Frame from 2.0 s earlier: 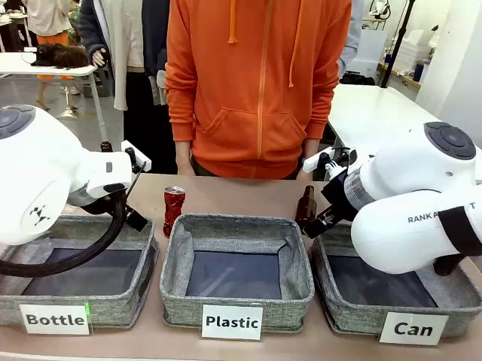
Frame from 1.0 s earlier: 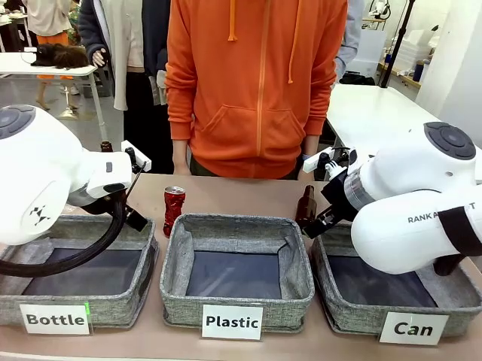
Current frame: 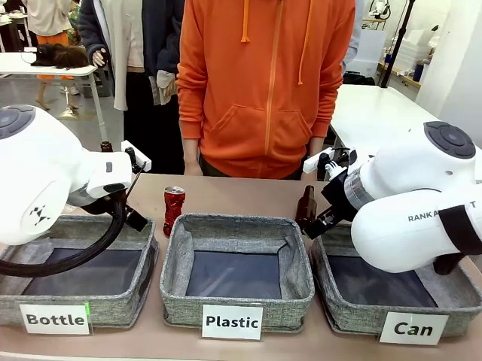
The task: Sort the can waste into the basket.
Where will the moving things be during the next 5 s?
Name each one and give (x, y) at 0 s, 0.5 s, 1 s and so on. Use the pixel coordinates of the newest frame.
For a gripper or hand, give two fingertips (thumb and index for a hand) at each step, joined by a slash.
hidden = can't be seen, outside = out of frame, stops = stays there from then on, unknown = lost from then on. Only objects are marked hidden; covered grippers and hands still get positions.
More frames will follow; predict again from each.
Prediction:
brown glass bottle: (112, 176) (112, 176) (112, 176) (112, 176) (112, 176) (112, 176) (140, 165) (170, 141) (137, 155) (78, 252) (74, 265)
hand on the left: (202, 181)/(194, 189) (200, 182)/(193, 189) (198, 182)/(191, 189) (197, 182)/(189, 189) (192, 175)/(183, 180) (131, 166)/(97, 165) (154, 171)/(135, 187) (162, 126)/(161, 151) (133, 141)/(143, 170) (104, 227)/(85, 247) (117, 240)/(63, 253)
hand on the right: (301, 185)/(307, 193) (299, 185)/(305, 192) (297, 184)/(303, 192) (294, 183)/(301, 191) (292, 183)/(299, 191) (293, 183)/(300, 191) (292, 183)/(299, 191) (289, 183)/(295, 191) (288, 183)/(294, 191) (288, 179)/(294, 186) (285, 178)/(291, 185)
robot's left gripper: (142, 229)/(115, 211) (137, 202)/(110, 189) (11, 192)/(15, 197) outside outside outside outside outside outside outside outside
robot's right gripper: (330, 215)/(304, 232) (354, 198)/(331, 202) (471, 196)/(465, 166) outside outside outside outside/(478, 176) (425, 193)/(411, 196) (435, 190)/(423, 193) (401, 195)/(394, 205) (377, 194)/(372, 207)

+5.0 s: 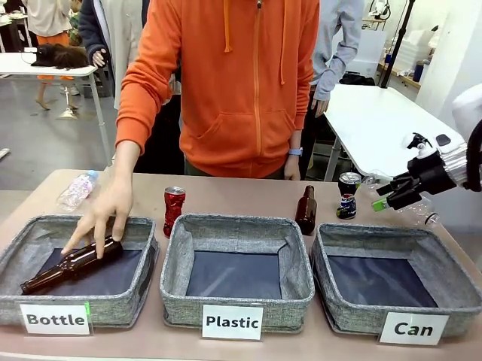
crushed black can: (348, 196) (348, 196) (348, 196) (348, 196) (347, 196) (347, 196) (353, 189) (380, 175) (416, 183) (440, 219) (440, 222)
large clear plastic bottle: (400, 199) (400, 199) (400, 199) (400, 199) (400, 199) (400, 199) (400, 199) (400, 199) (395, 195) (384, 185) (309, 152)
hand on the left: (117, 240)/(63, 253) (169, 153)/(169, 163) (182, 178)/(175, 186) (169, 180)/(162, 188) (174, 180)/(167, 187) (180, 179)/(172, 187) (186, 179)/(179, 186) (191, 178)/(184, 186) (192, 178)/(185, 186) (193, 178)/(185, 186) (196, 178)/(188, 186)
hand on the right: (285, 178)/(291, 185) (276, 183)/(282, 190) (272, 182)/(279, 190) (275, 183)/(282, 190) (277, 182)/(283, 190) (278, 182)/(285, 189) (285, 178)/(290, 185) (328, 175)/(335, 177) (380, 178)/(401, 177) (380, 179)/(412, 185) (328, 138)/(317, 171)
robot's right gripper: (377, 194)/(372, 207) (371, 194)/(367, 208) (363, 194)/(356, 207) (358, 191)/(349, 203) (352, 192)/(343, 204) (339, 188)/(335, 193) (335, 189)/(334, 190) (349, 163)/(348, 165) (393, 197)/(394, 199) (421, 244)/(425, 249) (416, 233)/(442, 255)

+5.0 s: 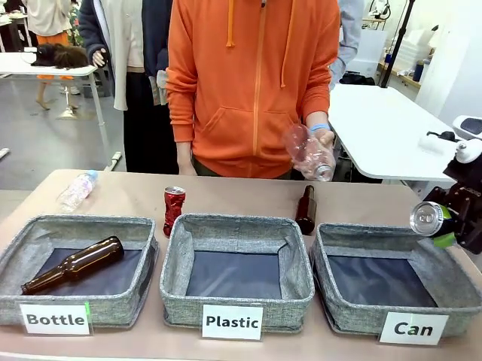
crushed black can: (440, 222) (431, 228) (411, 283) (410, 296) stops
large clear plastic bottle: (309, 152) (277, 155) (246, 242) (239, 270) (238, 275) stops
small plastic bottle with blue cap: (78, 190) (78, 190) (78, 190) (78, 190) (78, 190) (78, 190) (78, 190) (78, 190) (78, 190) (89, 186) (109, 178)
hand on the left: (196, 178)/(188, 186) (196, 178)/(188, 186) (193, 178)/(186, 185) (192, 178)/(184, 186) (188, 179)/(180, 186) (182, 179)/(175, 187) (178, 180)/(172, 187) (177, 177)/(171, 185) (180, 162)/(174, 171) (163, 161)/(152, 172) (133, 168)/(115, 182)
hand on the right: (328, 138)/(317, 171) (298, 147)/(287, 179) (281, 196)/(253, 218) (276, 173)/(252, 186) (278, 170)/(274, 177) (277, 180)/(284, 187) (273, 182)/(280, 190) (275, 183)/(281, 191) (282, 184)/(288, 192) (285, 185)/(292, 193) (287, 185)/(293, 193)
robot's left gripper: outside outside outside outside outside outside outside outside outside (40, 227)/(37, 251) outside
robot's right gripper: (416, 233)/(442, 255) (413, 227)/(436, 248) (411, 224)/(435, 247) (396, 201)/(417, 200) (411, 186)/(429, 157) (419, 191)/(436, 161) stops

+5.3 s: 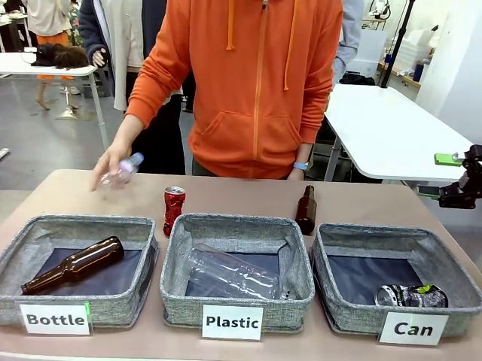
small plastic bottle with blue cap: (120, 173) (178, 138) (241, 204) (272, 232) (248, 242) (228, 250) stops
hand on the left: (114, 172)/(93, 189) (160, 126)/(159, 151) (227, 194)/(190, 204) (215, 179)/(205, 208) (196, 179)/(188, 196) (180, 179)/(173, 186) (178, 179)/(172, 187) (178, 179)/(171, 187) (179, 180)/(173, 187) (188, 179)/(181, 187) (192, 179)/(185, 187)
hand on the right: (288, 185)/(294, 193) (285, 185)/(291, 193) (286, 183)/(292, 191) (285, 183)/(291, 191) (278, 183)/(285, 191) (272, 183)/(279, 191) (272, 183)/(279, 190) (274, 183)/(280, 191) (277, 181)/(283, 188) (288, 167)/(292, 174) (291, 188)/(314, 196)
robot's left gripper: outside outside outside (29, 154)/(31, 175) (102, 174)/(95, 182) (101, 175)/(94, 182) (123, 184)/(116, 180) (144, 204)/(145, 189) (160, 210)/(162, 193) (165, 220)/(168, 204) (171, 223)/(174, 207)

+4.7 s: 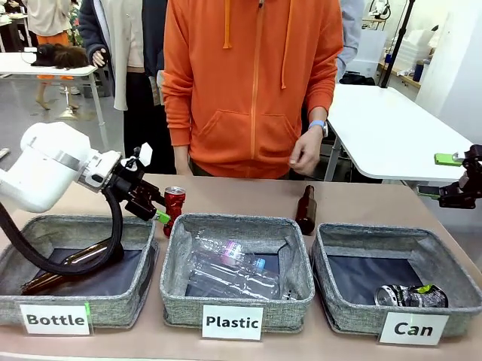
brown glass bottle: (307, 211) (307, 210) (307, 208) (289, 181) (258, 148) (231, 146) (174, 188) (117, 229) (112, 263) (110, 277) (110, 277)
crushed red can: (174, 211) (174, 211) (174, 211) (173, 210) (163, 197) (135, 159) hidden hidden hidden hidden hidden
hand on the left: (191, 179)/(184, 187) (193, 179)/(185, 187) (192, 179)/(184, 187) (193, 178)/(186, 185) (211, 164)/(206, 176) (237, 131)/(235, 165) (180, 175)/(159, 206) (123, 219)/(82, 247) (131, 251)/(82, 273) (139, 233)/(88, 251) (186, 169)/(171, 177)
hand on the right: (292, 162)/(295, 168) (291, 198)/(320, 206) (293, 204)/(320, 215) (282, 176)/(298, 196) (261, 137)/(263, 160) (253, 132)/(256, 156) (271, 155)/(275, 170) (289, 178)/(295, 184) (288, 178)/(294, 183) (286, 179)/(293, 184) (280, 181)/(286, 189)
robot's left gripper: (168, 222)/(171, 206) (173, 221)/(175, 206) (179, 218)/(181, 204) (184, 217)/(186, 207) (184, 208)/(185, 206) (144, 156)/(144, 156) (28, 181)/(28, 181) outside outside outside outside

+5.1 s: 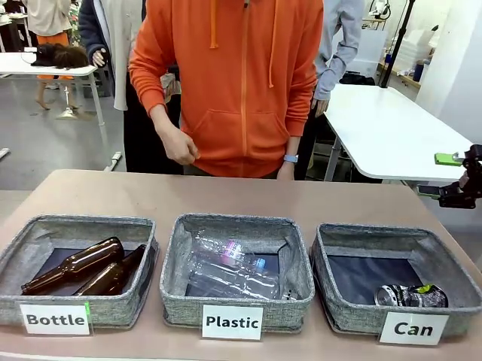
crushed red can: hidden hidden (159, 153) (290, 189) (373, 222) (393, 239) (397, 246) (380, 276) (367, 281) stops
hand on the left: (198, 156)/(191, 161) (178, 179)/(171, 186) (170, 180)/(164, 187) (171, 180)/(164, 187) (170, 180)/(163, 187) outside outside outside (210, 176)/(202, 184) (205, 178)/(197, 186) (194, 179)/(188, 187)
hand on the right: (278, 182)/(284, 190) (271, 183)/(277, 190) (271, 182)/(278, 190) (273, 182)/(279, 190) outside outside outside outside (304, 183)/(310, 191) (298, 186)/(304, 193) (288, 186)/(294, 193)
robot's left gripper: outside (4, 143)/(4, 143) (199, 152)/(199, 152) (332, 198)/(332, 198) (420, 235)/(420, 235) (424, 259)/(423, 255) (428, 261)/(427, 251) (421, 251)/(417, 229) (383, 218)/(376, 200) (276, 181)/(267, 190) (148, 118)/(152, 150)
robot's right gripper: (417, 189)/(433, 158) (417, 189)/(433, 158) (417, 189)/(433, 158) (431, 195)/(446, 164) outside outside outside outside outside (462, 217)/(465, 190) (380, 185)/(378, 158)

